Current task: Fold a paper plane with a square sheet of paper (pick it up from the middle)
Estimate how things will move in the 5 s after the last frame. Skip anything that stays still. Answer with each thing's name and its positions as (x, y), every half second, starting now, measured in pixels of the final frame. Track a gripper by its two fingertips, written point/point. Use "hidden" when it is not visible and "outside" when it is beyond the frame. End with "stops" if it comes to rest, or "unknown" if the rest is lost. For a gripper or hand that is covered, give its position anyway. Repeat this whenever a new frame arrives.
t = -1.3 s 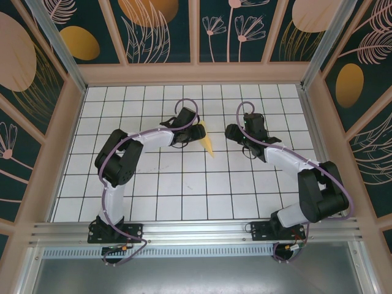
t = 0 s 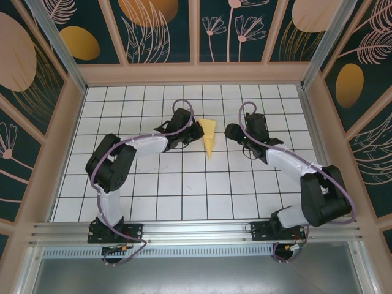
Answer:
yellow paper plane: (208, 135) (215, 137) (210, 142) (206, 143) (206, 143) (206, 143) (206, 140) (206, 133) (205, 126) (205, 124) (205, 122)
robot's left gripper: (202, 132)/(202, 132) (209, 132)/(209, 132) (201, 139)/(201, 139) (196, 144)/(196, 144) (196, 144)/(196, 144) (196, 144)/(196, 144) (196, 144)/(196, 144) (183, 136)/(189, 132) (159, 137)/(172, 129) (157, 139)/(171, 131) (154, 139)/(171, 131)
robot's right gripper: (229, 130)/(241, 134) (226, 129)/(237, 135) (220, 136)/(230, 140) (209, 138)/(215, 140) (205, 146)/(212, 147) (200, 150)/(210, 150) (205, 148)/(208, 148) (208, 142)/(208, 142) (206, 128)/(206, 128) stops

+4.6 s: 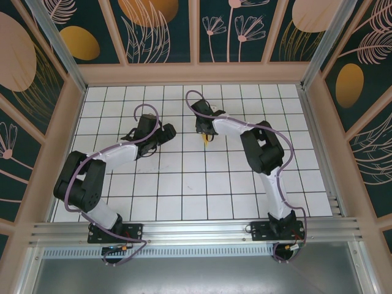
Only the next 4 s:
robot's left gripper: (156, 139)/(171, 131) (153, 139)/(170, 130) (145, 137)/(163, 127) (124, 127)/(143, 117) (94, 139)/(115, 127) (96, 142)/(118, 134) (99, 136)/(121, 131) (102, 136)/(124, 132) (105, 133)/(127, 130)
robot's right gripper: (205, 128)/(208, 128) (206, 127)/(206, 127) (201, 121)/(207, 121) (223, 88)/(243, 93) (282, 121)/(302, 133) (281, 132)/(301, 142) (269, 131)/(290, 136) stops

